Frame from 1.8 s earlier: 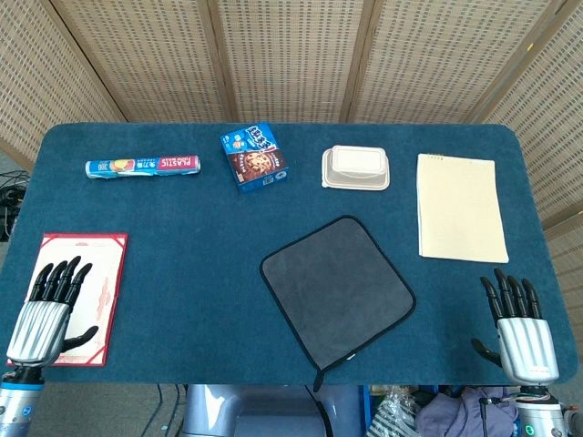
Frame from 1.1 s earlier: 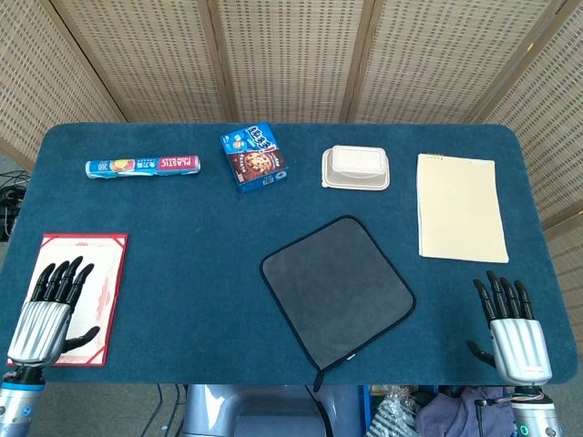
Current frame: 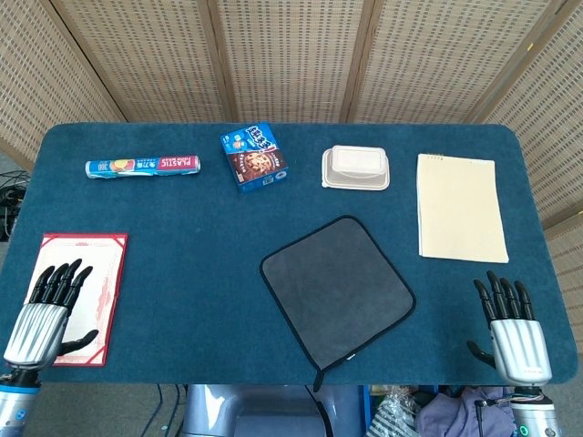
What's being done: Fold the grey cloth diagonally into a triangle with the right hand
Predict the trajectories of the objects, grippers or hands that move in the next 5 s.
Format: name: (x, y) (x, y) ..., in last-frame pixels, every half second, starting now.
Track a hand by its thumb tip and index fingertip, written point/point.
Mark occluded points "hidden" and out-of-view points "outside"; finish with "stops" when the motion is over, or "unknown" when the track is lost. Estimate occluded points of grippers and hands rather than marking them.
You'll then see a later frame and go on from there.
right robot hand: (469, 342)/(475, 281) (420, 361)/(421, 301) (376, 372)/(374, 313) (357, 372)/(354, 314) (351, 373)/(348, 314) (344, 376)/(341, 319) (337, 377)/(332, 323) (329, 375)/(325, 322) (325, 369)/(322, 318) (325, 367)/(323, 318) (324, 366)/(322, 326)

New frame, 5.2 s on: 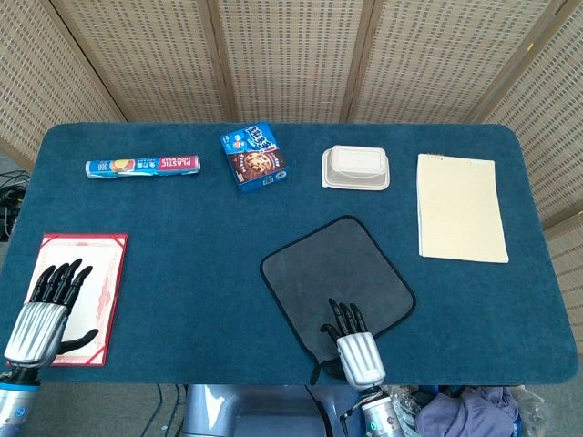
grey cloth with green underside: (336, 289) (336, 288) (336, 287) (336, 285) (336, 282) (336, 278) (335, 273) (335, 269) (336, 265) (338, 262) (341, 257)
right robot hand: (323, 365)/(322, 330) (323, 358)/(324, 332) (323, 351)/(325, 335) (324, 348)/(326, 336) (325, 340)/(328, 330) (324, 324)/(326, 315) (322, 299)/(323, 290) (322, 276)/(324, 267) (324, 255)/(325, 246) (327, 243)/(328, 234) (339, 232)/(340, 222)

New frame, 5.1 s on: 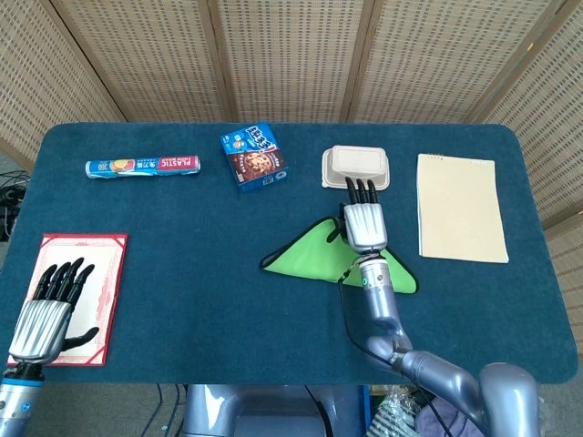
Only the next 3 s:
right robot hand: (342, 229)/(343, 219) (349, 231)/(351, 221) (353, 235)/(353, 224) (353, 238)/(351, 206) (356, 241)/(353, 203) (375, 260)/(373, 216) (399, 280)/(399, 230)

